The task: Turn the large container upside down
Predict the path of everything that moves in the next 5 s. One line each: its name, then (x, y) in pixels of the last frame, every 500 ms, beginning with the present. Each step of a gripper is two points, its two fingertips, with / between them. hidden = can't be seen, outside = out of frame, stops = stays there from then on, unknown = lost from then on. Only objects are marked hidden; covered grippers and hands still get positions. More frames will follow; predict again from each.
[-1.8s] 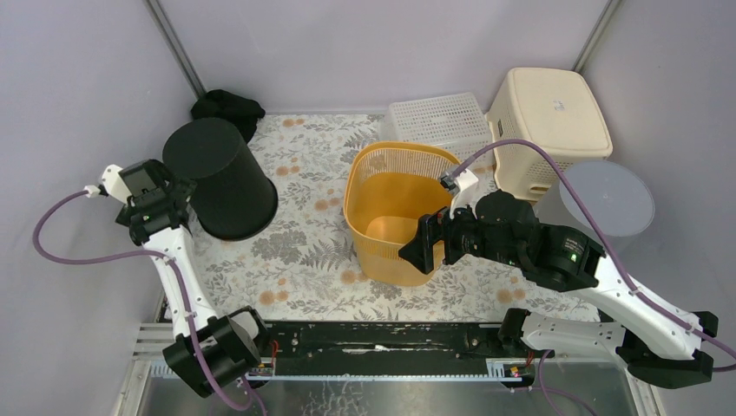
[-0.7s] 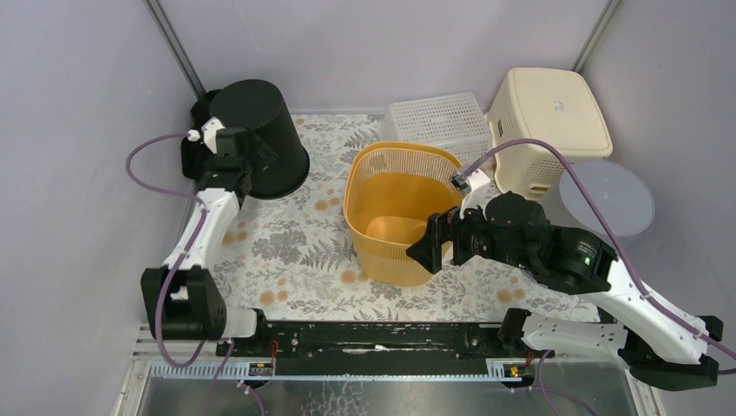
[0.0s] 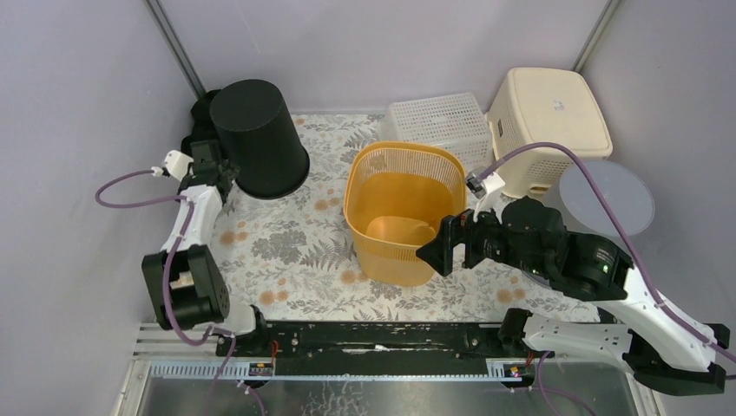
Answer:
yellow slotted bin: (404, 213) (404, 213) (404, 213) (404, 213) (404, 213) (407, 213) (419, 214) (429, 215) (435, 216) (436, 216) (408, 219)
black bucket: (260, 139) (283, 120) (294, 110) stops
robot's left gripper: (208, 202)/(223, 172) (246, 172)/(265, 149) (268, 147)/(292, 127) (267, 178)/(294, 158) (263, 211)/(289, 193) (268, 217)/(295, 200) (270, 217)/(296, 200) (272, 217)/(298, 200) (275, 219)/(300, 202) (277, 219)/(302, 203) (272, 209)/(298, 196)
robot's right gripper: (417, 250)/(446, 234) (417, 247)/(446, 232) (389, 230)/(422, 216) (352, 217)/(389, 206) (327, 207)/(365, 200) (335, 208)/(373, 203) (349, 209)/(370, 206) (371, 224)/(391, 219) (375, 225)/(384, 222) (379, 227)/(381, 226) (362, 219)/(364, 219)

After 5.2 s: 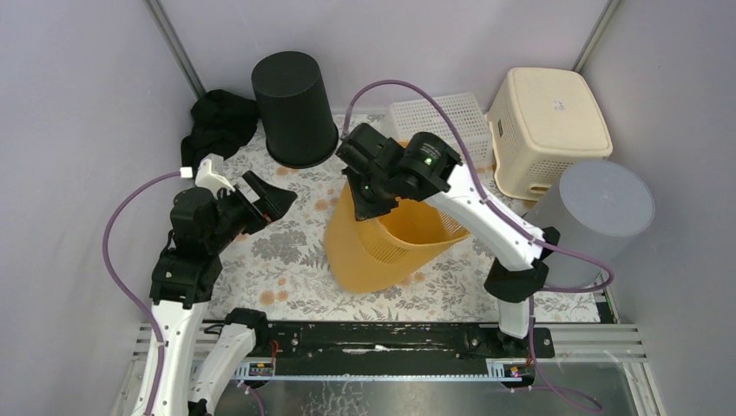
yellow slotted bin: (394, 221) (348, 213) (324, 214) (302, 211) (307, 221) (319, 222) (319, 220) (319, 219) (315, 219) (284, 181) (248, 174)
robot's left gripper: (270, 207)/(296, 193) (254, 196)/(282, 184) (245, 189)/(275, 176) (246, 190)/(277, 177) (250, 195)/(281, 181) (256, 198)/(285, 183) (257, 196)/(286, 182) (258, 197)/(287, 182) (258, 197)/(288, 182) (253, 165)/(282, 153) (260, 166)/(287, 154)
robot's right gripper: (358, 217)/(360, 216) (332, 206)/(334, 205) (328, 193)/(329, 193) (331, 182)/(330, 182) (337, 199)/(337, 200) (351, 195)/(351, 196) (340, 192)/(347, 204) (344, 209)/(352, 221) (346, 211)/(346, 211) (322, 176)/(322, 176) (279, 183)/(279, 184)

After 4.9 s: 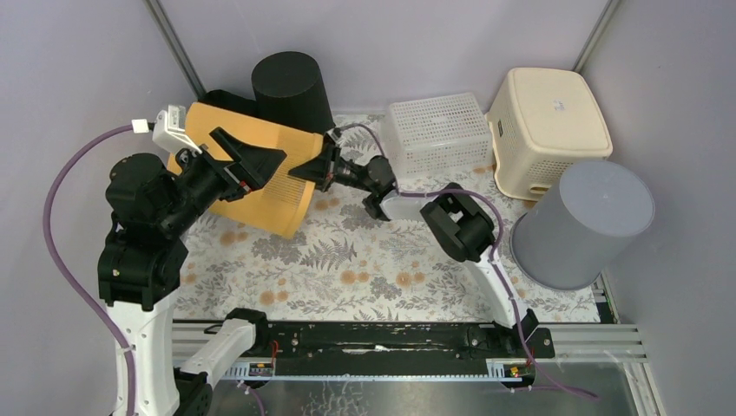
yellow slotted bin: (247, 168) (251, 190) (269, 187) (305, 187) (315, 187) stops
robot's left gripper: (257, 163)/(284, 151) (264, 168)/(291, 156) (267, 168)/(293, 156) (272, 172)/(298, 159) (279, 183)/(304, 169) (279, 175)/(305, 162) (278, 176)/(304, 163) (277, 184)/(303, 171) (274, 181)/(301, 167) (243, 163)/(276, 145) (210, 180)/(237, 153)
robot's right gripper: (287, 171)/(287, 172) (286, 203)/(286, 203) (313, 214)/(312, 216) (346, 228)/(349, 240) (359, 233)/(366, 246) (360, 225)/(379, 234) (398, 183)/(419, 192) (391, 162)/(399, 167) (377, 158)/(394, 167) (394, 131)/(412, 135) (397, 171)/(415, 176)

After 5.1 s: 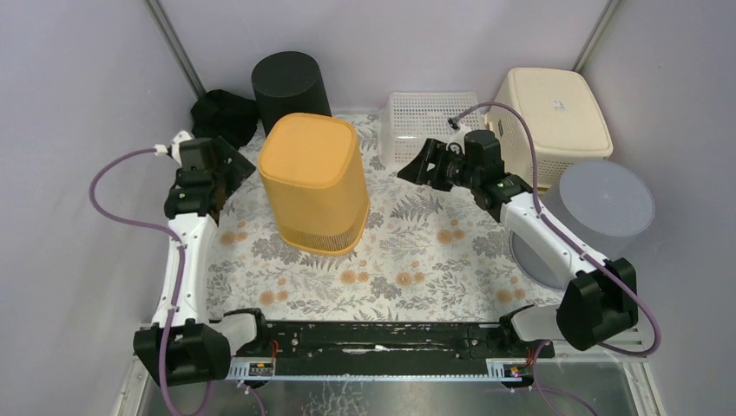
yellow slotted bin: (314, 184) (340, 180) (340, 180) (280, 170) (254, 165) (241, 163) (219, 158) (205, 157) stops
robot's left gripper: (220, 188)/(245, 163) (261, 207)/(288, 187) (242, 178)/(270, 157) (241, 188)/(270, 168) (245, 190)/(274, 170) (285, 190)/(312, 176) (320, 195)/(349, 187) (255, 197)/(282, 181) (243, 205)/(272, 192) (241, 203)/(271, 192) (253, 202)/(283, 197)
robot's right gripper: (399, 173)/(417, 178) (412, 195)/(432, 201) (394, 209)/(413, 217) (323, 200)/(342, 204) (301, 213)/(324, 213) (386, 196)/(413, 196) (439, 210)/(470, 215) (457, 206)/(489, 213) (480, 209)/(512, 219) (492, 207)/(524, 217) (492, 203)/(524, 212)

